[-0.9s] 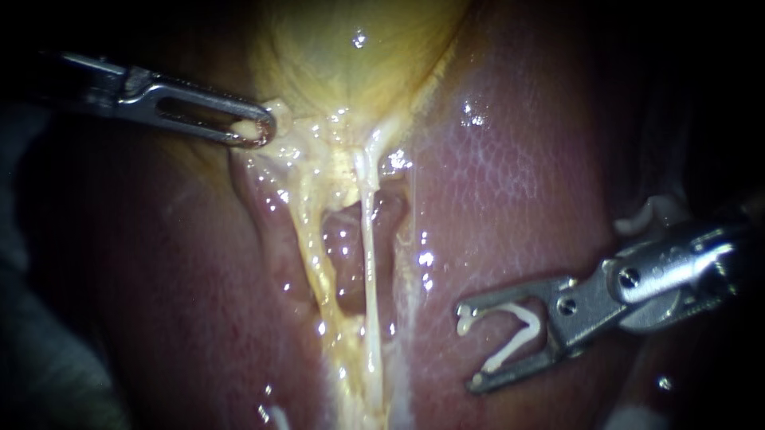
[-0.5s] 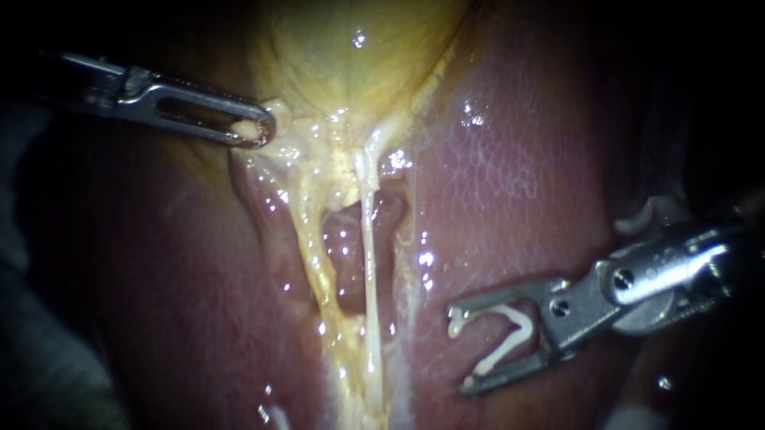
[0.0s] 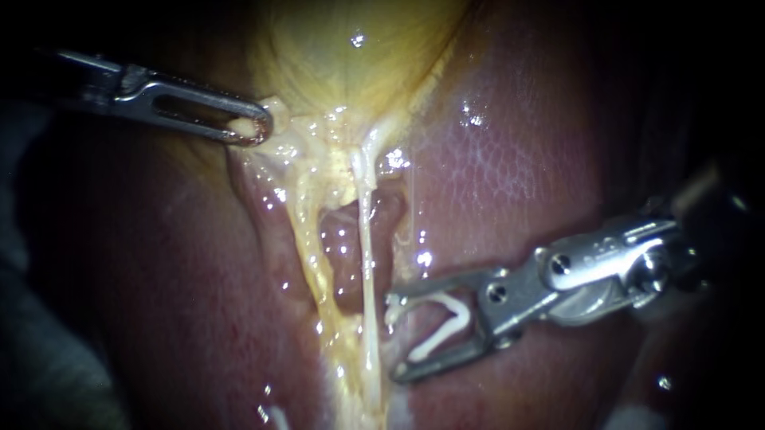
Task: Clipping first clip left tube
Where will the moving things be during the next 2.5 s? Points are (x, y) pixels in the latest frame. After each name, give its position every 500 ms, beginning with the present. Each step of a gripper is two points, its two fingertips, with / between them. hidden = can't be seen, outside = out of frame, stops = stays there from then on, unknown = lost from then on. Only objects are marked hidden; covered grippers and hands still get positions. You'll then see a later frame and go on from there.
white surgical clip: (434, 322) (406, 302) (377, 281) (351, 298) (326, 324) (311, 339)
right gripper: (387, 297)/(393, 376) (363, 280)/(364, 352) (339, 262)/(335, 327) (312, 278)/(310, 341) (284, 304)/(286, 365) (268, 319)/(271, 379)

